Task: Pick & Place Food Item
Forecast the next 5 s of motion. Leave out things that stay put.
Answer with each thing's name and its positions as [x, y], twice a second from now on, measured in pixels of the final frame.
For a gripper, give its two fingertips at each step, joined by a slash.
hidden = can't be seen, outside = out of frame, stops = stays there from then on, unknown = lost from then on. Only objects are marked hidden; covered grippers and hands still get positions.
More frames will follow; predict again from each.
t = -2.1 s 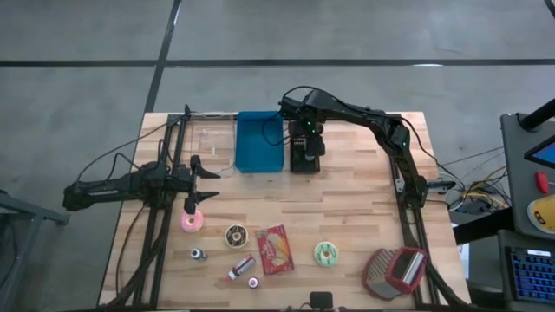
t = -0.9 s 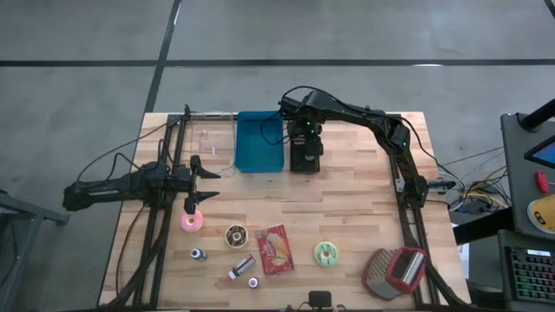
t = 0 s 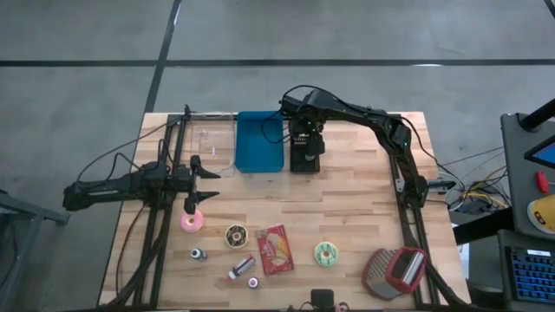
robot's right gripper: [313, 141]/[313, 133] [317, 140]/[316, 132] [314, 132]/[316, 125] [294, 145]/[295, 138] [276, 190]/[275, 182] [265, 215]/[262, 205] [266, 229]/[264, 219] [262, 235]/[259, 225] [261, 240]/[258, 232] [258, 242]/[255, 235] [248, 239]/[246, 232]

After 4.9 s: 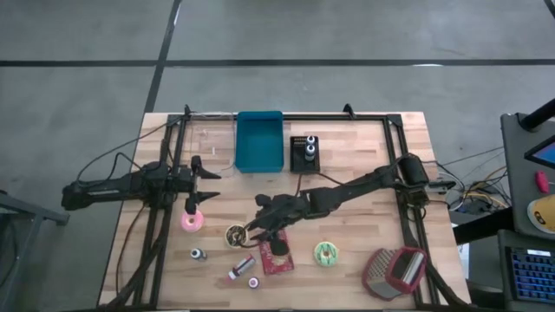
robot's right gripper: [250, 239]/[248, 232] [249, 240]/[247, 232] [249, 240]/[247, 231] [248, 237]/[247, 226] [251, 236]/[249, 224] [263, 238]/[259, 225] [259, 252]/[254, 240] [253, 259]/[247, 248] [249, 267]/[243, 256] stops

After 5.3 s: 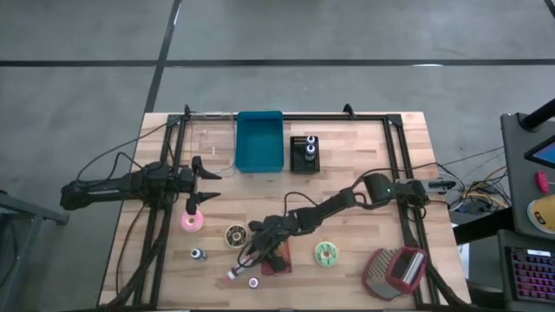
small bottle with pink tip: [241, 268] [244, 257] [247, 247] [255, 231] [269, 218] stops
robot's right gripper: [250, 264]/[247, 257] [241, 257]/[238, 250] [244, 252]/[241, 244] [267, 234]/[265, 225] [281, 221]/[280, 212] [279, 221]/[278, 213] stops

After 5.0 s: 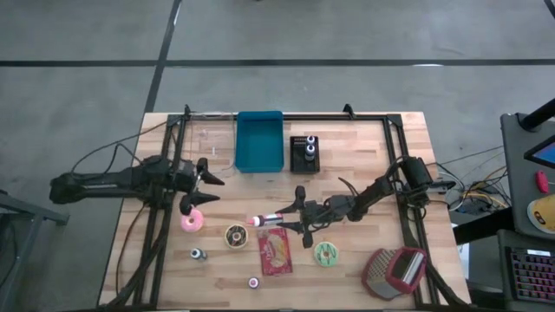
small bottle with pink tip: [267, 219] [266, 212] [266, 210] stops
robot's left gripper: [225, 185]/[220, 199] [233, 178]/[230, 194] [239, 189]/[236, 206] [248, 192]/[246, 209] [252, 192]/[250, 209] [259, 195]/[257, 212] [256, 195]/[254, 212] [255, 195]/[254, 211] [255, 199]/[254, 208] stops
robot's right gripper: [277, 223]/[276, 214] [276, 217]/[276, 208] [276, 214]/[276, 205] [275, 210]/[276, 201] stops

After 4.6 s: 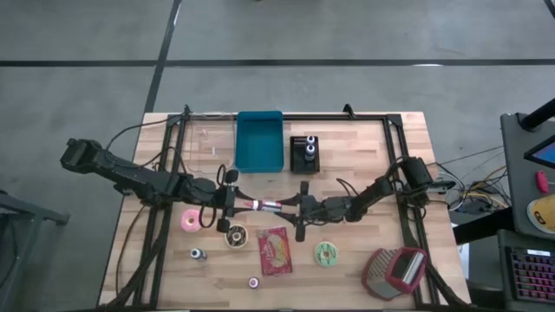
small bottle with pink tip: [265, 205] [265, 205] [265, 206] [265, 206] [262, 190] [257, 157] [266, 148] [279, 145] [292, 143] [291, 153] [292, 153]
robot's left gripper: [255, 202]/[254, 209] [255, 202]/[254, 210] [255, 202]/[254, 210] [255, 202]/[254, 210] [253, 191]/[253, 199] [247, 147]/[248, 154] [267, 129]/[268, 135] [282, 135]/[281, 141] [288, 134]/[286, 140] [288, 143]/[286, 149] [289, 145]/[287, 151]
robot's right gripper: [275, 211]/[276, 203] [274, 211]/[277, 198] [274, 212]/[277, 196] [277, 213]/[280, 194] [288, 218]/[291, 200] [298, 218]/[304, 203] [300, 215]/[306, 200] [303, 215]/[310, 200] stops

